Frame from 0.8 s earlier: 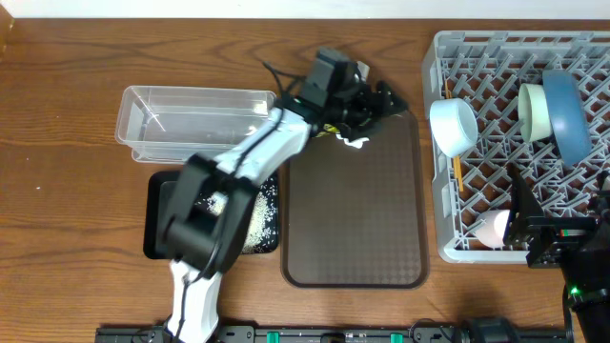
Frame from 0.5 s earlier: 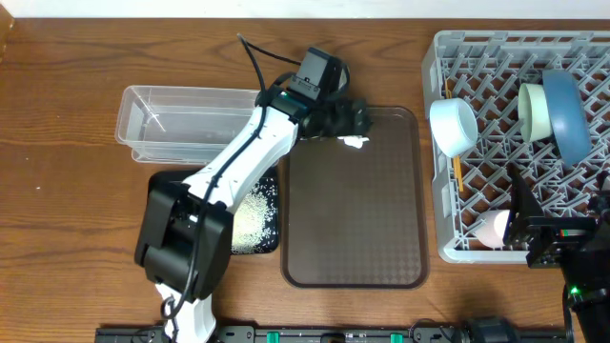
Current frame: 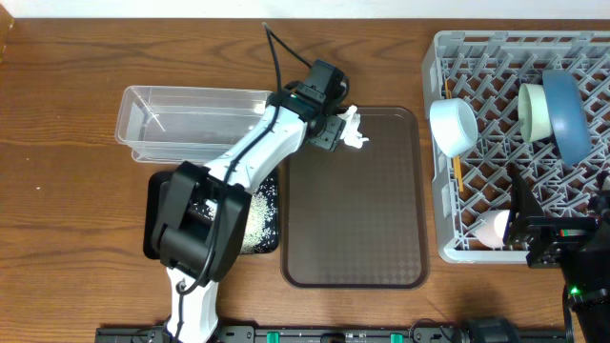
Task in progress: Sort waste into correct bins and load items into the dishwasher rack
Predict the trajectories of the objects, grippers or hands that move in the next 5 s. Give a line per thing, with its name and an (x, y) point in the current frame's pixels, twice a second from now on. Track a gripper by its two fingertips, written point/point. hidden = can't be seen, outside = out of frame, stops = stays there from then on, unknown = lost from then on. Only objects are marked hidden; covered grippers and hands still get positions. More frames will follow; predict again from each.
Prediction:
crumpled white napkin: (348, 129) (348, 129) (348, 129) (348, 129) hidden hidden hidden hidden (231, 120) stops
robot's left gripper: (307, 123)/(334, 133) (327, 133)/(327, 133) (296, 101)/(297, 101) (262, 93)/(293, 107) (338, 121)/(363, 139) (344, 136)/(344, 137) (306, 104)/(307, 104) (215, 104)/(253, 108) (180, 137)/(237, 142) (135, 144)/(195, 137) (144, 194)/(193, 182)
robot's right gripper: (516, 177)/(597, 176) (516, 177)/(597, 176) (516, 177)/(597, 176) (516, 177)/(597, 176) (516, 177)/(597, 176) (516, 177)/(597, 176) (516, 177)/(597, 176) (516, 177)/(597, 176) (516, 177)/(597, 176) (516, 177)/(597, 176) (499, 216)/(572, 215)

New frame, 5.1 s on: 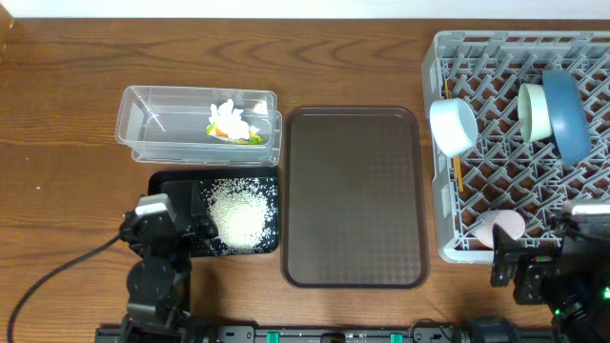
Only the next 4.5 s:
robot's left gripper: (147, 198)/(195, 187) (159, 201)/(203, 190) stops
robot's right gripper: (496, 228)/(568, 227) (491, 261)/(560, 259) (491, 261)/(560, 259) (491, 261)/(560, 259) (485, 189)/(555, 186) (462, 202)/(518, 204) (459, 192)/(513, 195) stops

